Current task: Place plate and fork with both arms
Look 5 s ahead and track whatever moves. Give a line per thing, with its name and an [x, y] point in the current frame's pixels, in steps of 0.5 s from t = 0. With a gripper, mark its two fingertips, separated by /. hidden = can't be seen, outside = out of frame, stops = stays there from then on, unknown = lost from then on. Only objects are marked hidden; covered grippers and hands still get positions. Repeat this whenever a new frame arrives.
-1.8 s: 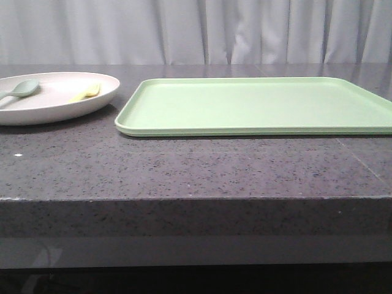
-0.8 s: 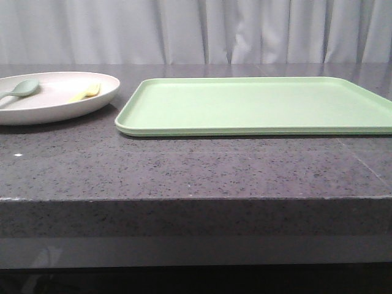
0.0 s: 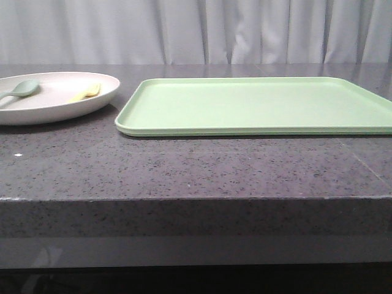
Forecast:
pale pink plate: [40, 98] [40, 98] [40, 98] [40, 98] [40, 98] [40, 98] [40, 98] [40, 98] [40, 93] [64, 56] [142, 11]
yellow fork: [83, 95] [83, 95] [83, 95] [83, 95] [83, 95] [83, 95] [83, 95] [83, 95] [82, 92] [107, 56] [187, 9]
gray-green spoon: [13, 92] [13, 92] [13, 92] [13, 92] [13, 92] [13, 92] [13, 92] [13, 92] [13, 86] [36, 49] [112, 6]
robot's left gripper: outside outside outside outside outside outside outside/[22, 133] [20, 154]/[38, 143] [29, 150]/[31, 148] [36, 98]/[38, 97] [134, 56]/[135, 55]

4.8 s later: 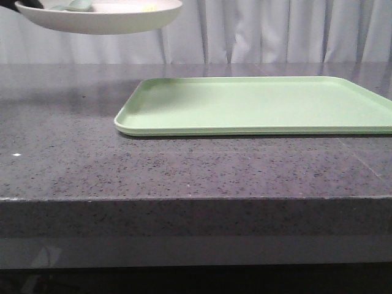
pale pink plate: [99, 12] [206, 13] [249, 68] [246, 90] [244, 94] stops
yellow fork: [146, 10] [248, 9] [279, 70] [274, 93] stops
gray-green spoon: [69, 7] [175, 6] [207, 62] [205, 84] [203, 89] stops
robot's left gripper: [87, 64]/[88, 62] [187, 70]/[189, 69] [229, 114]/[231, 113] [223, 130]/[225, 129] [214, 139]/[230, 131] [182, 30]/[203, 25] [45, 35]/[72, 37] outside outside stops
robot's right gripper: outside outside outside outside outside outside outside outside outside [326, 12]/[357, 10] [273, 38]/[303, 38]

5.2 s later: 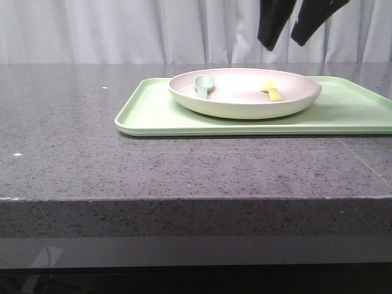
yellow fork: [274, 94] [274, 94] [274, 94] [274, 94] [273, 94] [289, 72] [326, 45] [336, 68] [347, 91] [351, 100] [351, 100]
robot's right gripper: [265, 44]/[294, 44] [257, 69]/[286, 68] [270, 83]/[297, 83] [261, 92]/[288, 93] [266, 96]/[276, 96] [273, 67]/[283, 67] [327, 46]/[339, 46] [341, 97]/[354, 97] [337, 69]/[365, 69] outside outside

